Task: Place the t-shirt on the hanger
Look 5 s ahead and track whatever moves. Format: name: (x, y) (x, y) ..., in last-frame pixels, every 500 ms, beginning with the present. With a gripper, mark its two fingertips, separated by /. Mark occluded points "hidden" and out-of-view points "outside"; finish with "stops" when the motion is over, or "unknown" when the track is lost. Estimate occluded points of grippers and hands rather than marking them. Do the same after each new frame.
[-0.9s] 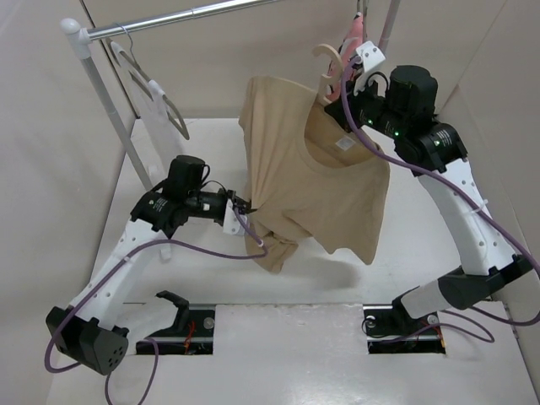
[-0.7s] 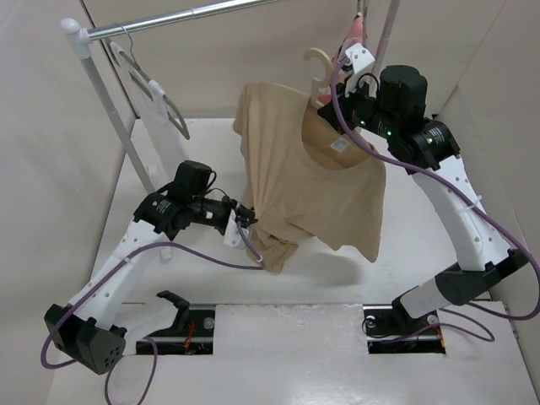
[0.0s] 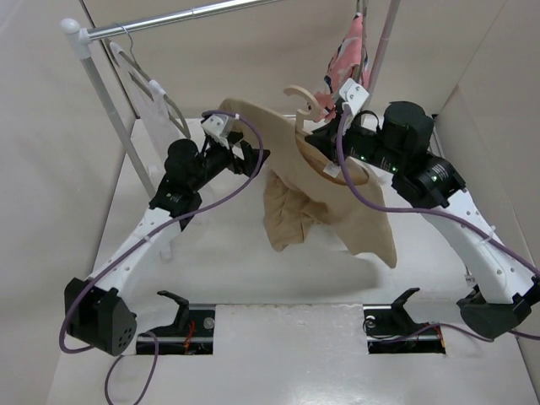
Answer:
tan t-shirt: (314, 184) (310, 183) (307, 181) (312, 180) (331, 195) (343, 204) (346, 204) (352, 207) (347, 188) (308, 149) (299, 114)
beige wooden hanger: (302, 139) (300, 139) (304, 136) (313, 131) (330, 151) (340, 165) (349, 163) (352, 164) (344, 124) (312, 79) (313, 41)
robot's left gripper: (242, 134)/(269, 150) (261, 133)/(262, 134) (260, 159)/(260, 160) (255, 186)/(256, 189) (231, 131)/(252, 155) (252, 170)/(253, 172) (237, 174)/(238, 176) (233, 177)/(234, 178) (226, 157)/(243, 190) (227, 168)/(245, 200) (224, 171)/(243, 202)
robot's right gripper: (306, 136)/(307, 134) (303, 138)/(304, 137) (310, 132)/(311, 131) (318, 126)/(319, 125) (341, 154)/(342, 152) (346, 170)/(346, 168) (355, 164)/(356, 163) (362, 166)/(362, 164) (351, 131)/(352, 130) (314, 83)/(315, 82) (319, 44)/(320, 43)

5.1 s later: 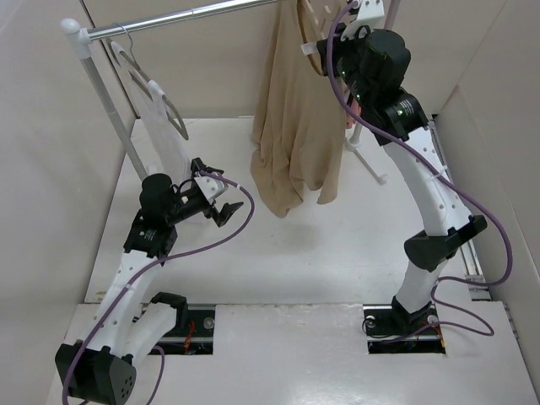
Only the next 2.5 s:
tan t-shirt: (298, 108) (305, 101) (304, 95) (318, 105) stops
beige wooden hanger: (314, 35) (321, 20) (325, 19) (335, 31) stops
robot's left gripper: (224, 171)/(243, 202) (222, 170)/(242, 200) (221, 172)/(241, 201) (222, 174)/(242, 203) (206, 181)/(233, 199) (197, 200)/(226, 213)
robot's right gripper: (321, 40)/(322, 40) (330, 31)/(331, 31) (315, 39)/(344, 36) (343, 58)/(388, 50) (340, 160)/(372, 146) (375, 209)/(402, 219)

